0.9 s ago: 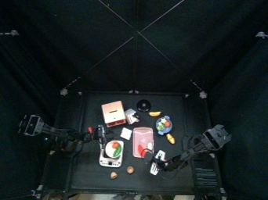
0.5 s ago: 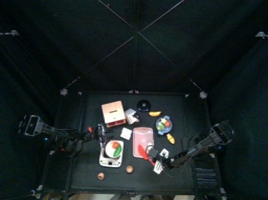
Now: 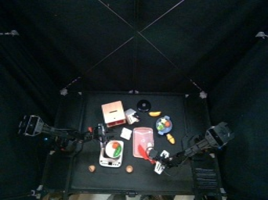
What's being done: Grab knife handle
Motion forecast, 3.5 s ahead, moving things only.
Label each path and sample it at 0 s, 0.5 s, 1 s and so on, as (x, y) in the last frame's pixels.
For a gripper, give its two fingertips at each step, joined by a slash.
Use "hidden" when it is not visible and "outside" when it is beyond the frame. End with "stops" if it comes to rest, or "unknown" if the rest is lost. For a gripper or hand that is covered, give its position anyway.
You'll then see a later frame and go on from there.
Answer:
brown eggshell half: (92, 168) (90, 160) (90, 159) (91, 160) (93, 162) (95, 164) (89, 168) (81, 173)
robot's right gripper: (152, 166)/(155, 159) (149, 165)/(152, 158) (149, 163)/(151, 159) (147, 162)/(149, 157) (147, 160)/(149, 155) stops

